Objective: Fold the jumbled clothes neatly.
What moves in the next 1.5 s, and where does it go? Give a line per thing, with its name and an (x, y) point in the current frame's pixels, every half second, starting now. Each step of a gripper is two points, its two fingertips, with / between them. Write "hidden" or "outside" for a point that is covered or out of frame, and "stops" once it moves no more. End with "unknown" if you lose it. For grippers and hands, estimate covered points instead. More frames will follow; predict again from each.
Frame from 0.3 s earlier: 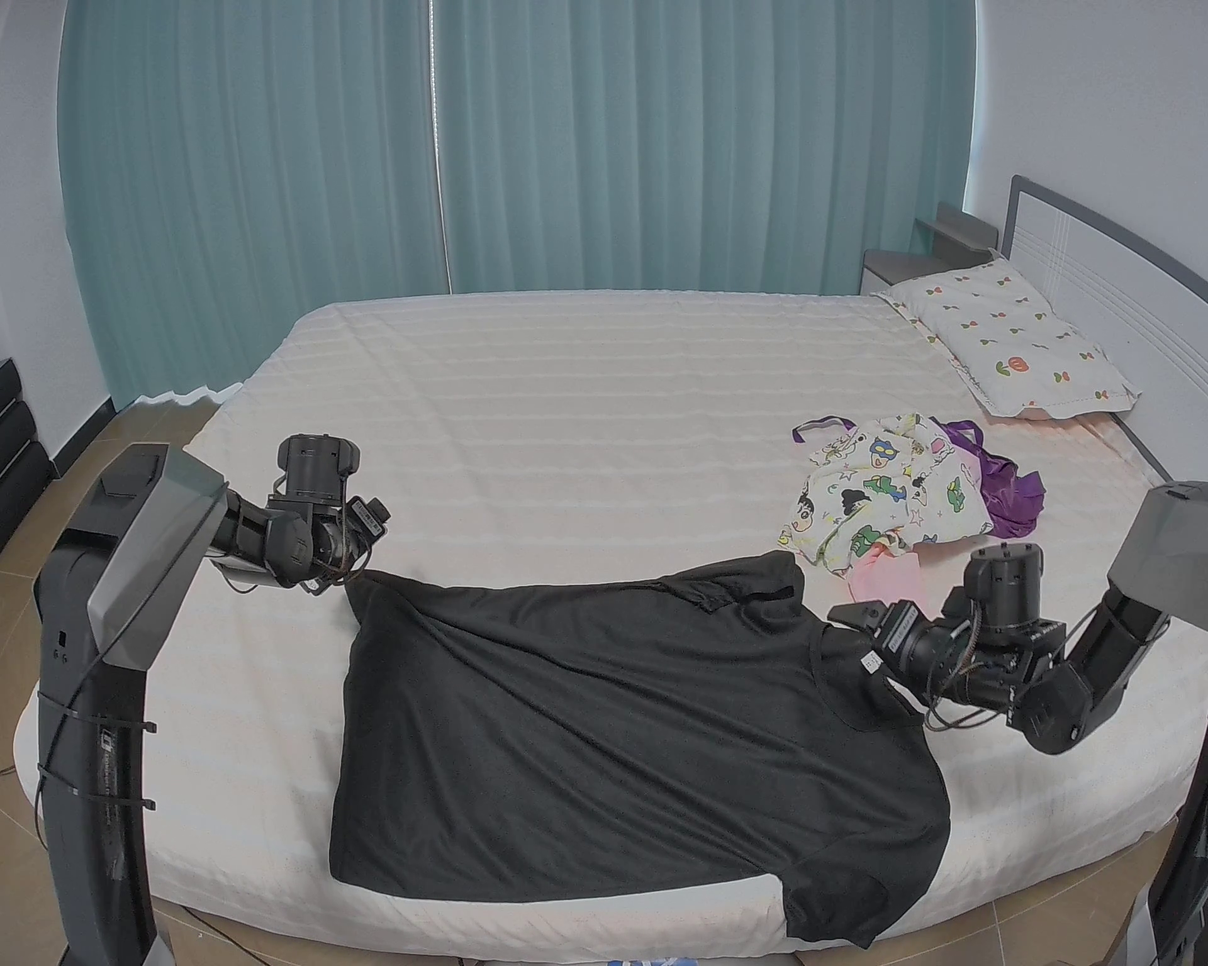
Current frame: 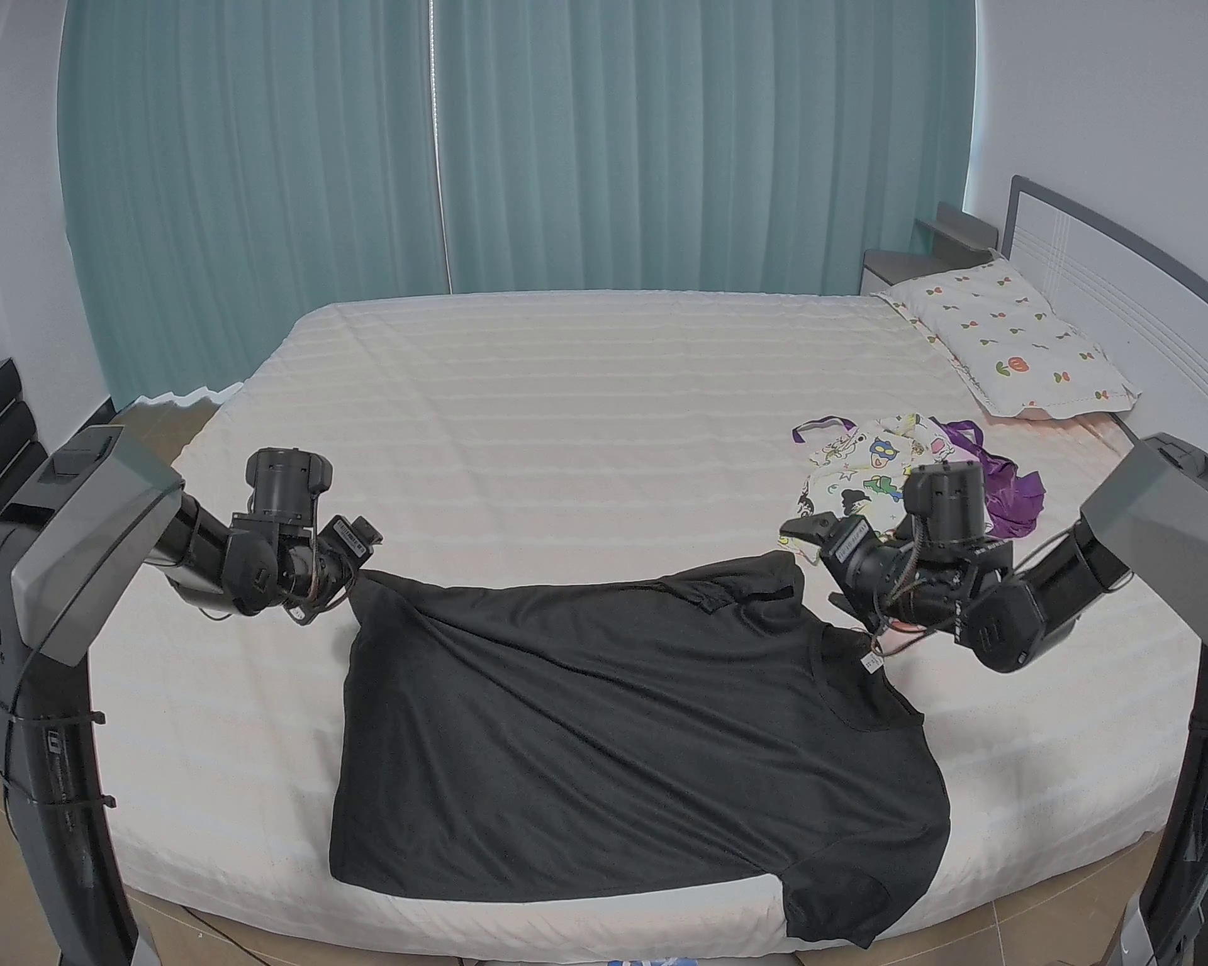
robot's left gripper: (324, 604)/(377, 545) (335, 675)/(379, 602) (335, 694)/(378, 622) (329, 697)/(371, 624)
robot's right gripper: (782, 518)/(827, 585) (725, 530)/(771, 593) (716, 532)/(763, 591) (729, 479)/(768, 540)

